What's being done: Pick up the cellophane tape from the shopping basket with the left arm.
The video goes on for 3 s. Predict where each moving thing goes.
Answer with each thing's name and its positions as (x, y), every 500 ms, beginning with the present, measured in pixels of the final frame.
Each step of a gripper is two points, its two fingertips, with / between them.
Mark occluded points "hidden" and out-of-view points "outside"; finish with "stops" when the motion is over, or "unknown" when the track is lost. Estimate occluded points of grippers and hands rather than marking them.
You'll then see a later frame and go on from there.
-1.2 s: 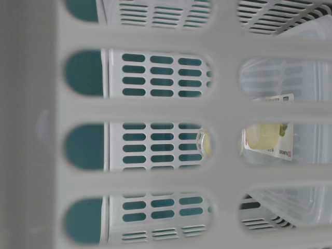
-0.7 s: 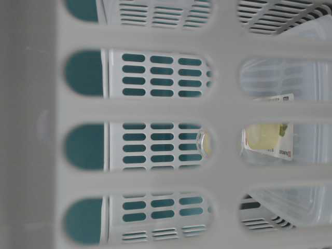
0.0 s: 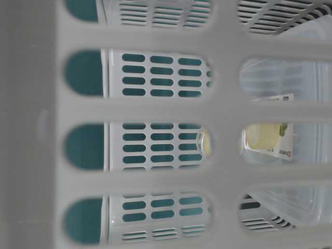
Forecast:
yellowish cellophane tape roll: (263, 134) (263, 134) (263, 134) (263, 134) (263, 134) (266, 135) (212, 136)
black robot gripper: outside outside (188, 138)/(180, 132) (257, 128)/(236, 119) (289, 130)/(273, 125) (291, 131)/(282, 128) (233, 128)/(228, 126)

